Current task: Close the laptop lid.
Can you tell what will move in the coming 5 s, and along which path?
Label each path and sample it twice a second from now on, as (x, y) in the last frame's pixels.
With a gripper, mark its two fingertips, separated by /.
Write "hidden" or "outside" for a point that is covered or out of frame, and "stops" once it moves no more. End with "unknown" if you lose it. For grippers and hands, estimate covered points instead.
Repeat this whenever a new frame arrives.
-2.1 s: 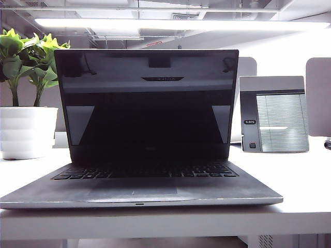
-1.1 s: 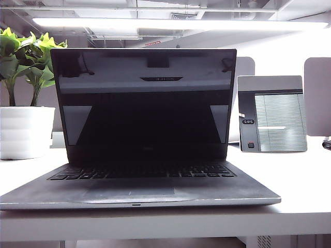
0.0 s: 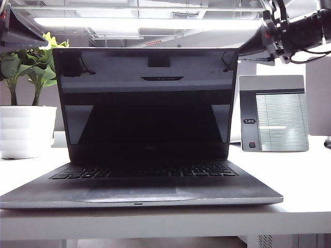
silver laptop: (144, 132) (144, 132) (143, 132) (143, 134) (142, 138) (142, 148) (141, 162) (142, 182) stops
robot's left gripper: (45, 43)/(45, 43) (56, 47)/(56, 47) (57, 57)/(57, 57) (55, 62)/(55, 62) (52, 78)/(52, 78) (57, 102)/(57, 102) (56, 126)/(56, 126) (59, 160)/(59, 160) (80, 122)/(80, 122) (61, 19)/(61, 19) outside
robot's right gripper: (229, 57)/(229, 57) (218, 61)/(218, 61) (217, 64)/(217, 64) (217, 72)/(217, 72) (227, 98)/(227, 98) (226, 112)/(226, 112) (233, 127)/(233, 127) (242, 138)/(242, 138) (235, 130)/(235, 130) (236, 54)/(236, 54) outside

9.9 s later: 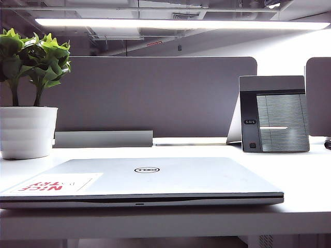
robot's right gripper: (266, 1)/(266, 1) (266, 1)/(266, 1) (266, 1)/(266, 1) (267, 7)/(267, 7) outside outside outside outside stops

